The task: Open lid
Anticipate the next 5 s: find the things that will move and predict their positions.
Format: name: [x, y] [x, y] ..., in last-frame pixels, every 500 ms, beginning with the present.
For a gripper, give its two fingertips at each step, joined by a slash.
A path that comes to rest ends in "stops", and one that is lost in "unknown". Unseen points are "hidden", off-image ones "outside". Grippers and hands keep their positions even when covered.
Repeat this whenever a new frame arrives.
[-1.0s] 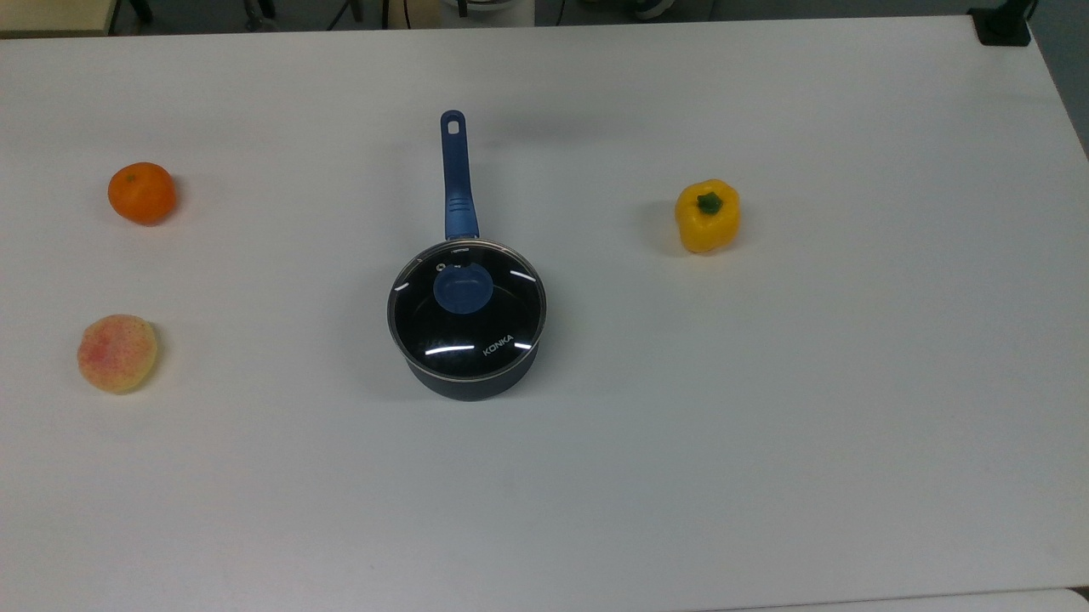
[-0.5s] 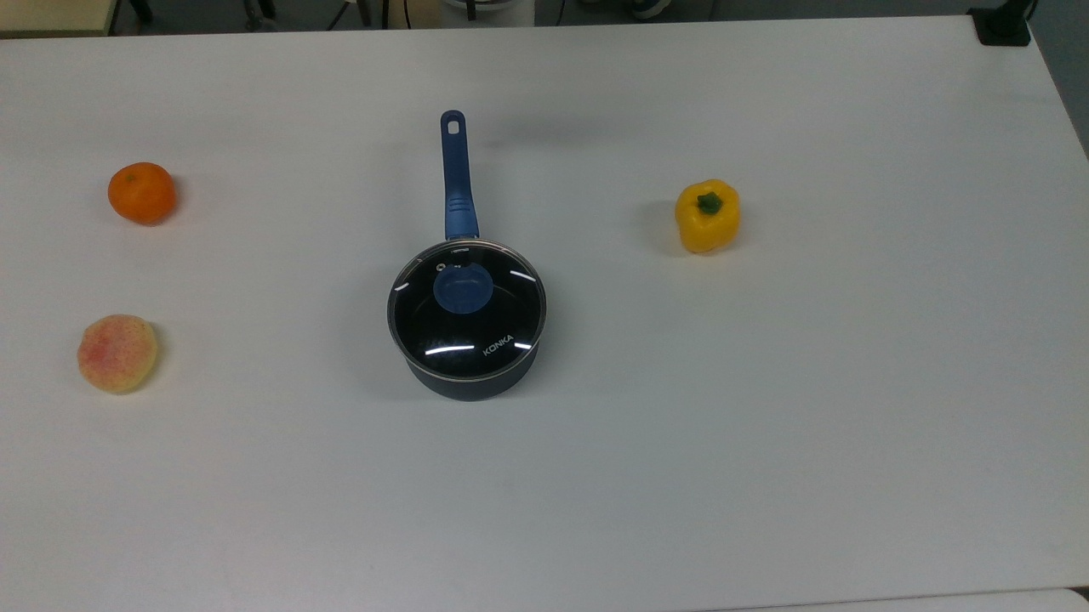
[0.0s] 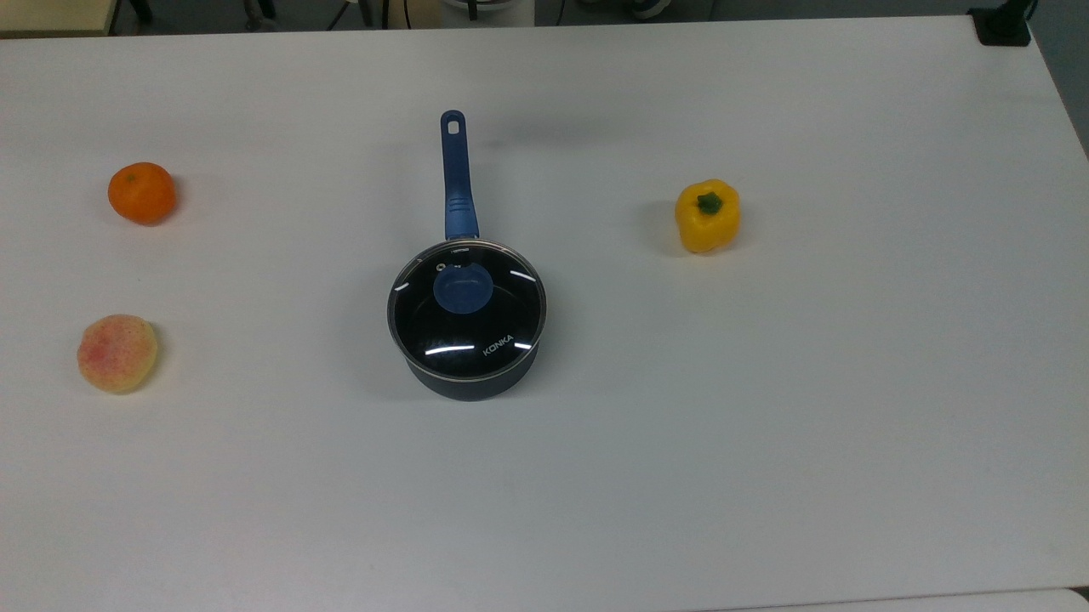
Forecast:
glass lid with blue knob: [466, 308] [466, 308] [466, 308] [466, 308] [466, 308] [466, 308] [466, 308] [478, 305] [481, 303] [475, 266] [449, 161]
gripper: [374, 19]/[469, 13] [378, 16]/[477, 10] [378, 107]/[477, 98] [385, 203]/[480, 194] [400, 257]/[489, 248] [416, 283]/[502, 272] [426, 299]/[506, 288] [439, 301]/[493, 294] [443, 301]/[496, 293] [437, 271]/[493, 263] [401, 145]/[459, 139]

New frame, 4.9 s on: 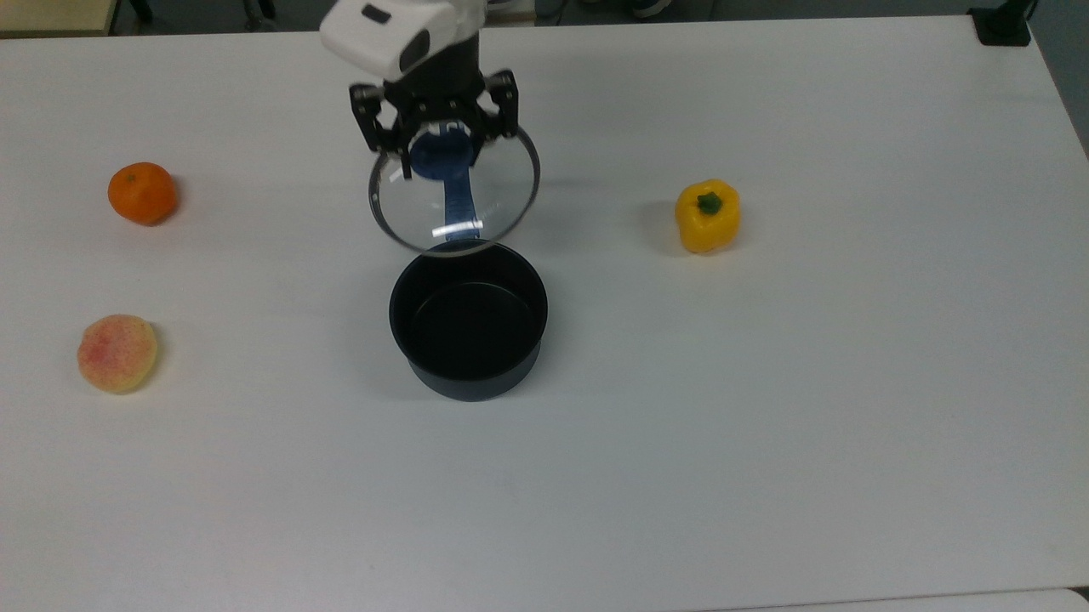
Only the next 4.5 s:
glass lid with blue knob: [454, 182] [429, 72] [421, 34] [422, 69] [429, 115] [435, 128] [432, 136] stops
gripper: [411, 174]/[469, 168] [386, 52]/[439, 42] [384, 16]/[430, 3] [391, 65]/[434, 53] [400, 107]/[441, 96] [405, 121]/[446, 111] [396, 121]/[456, 107] [385, 84]/[452, 69] outside outside

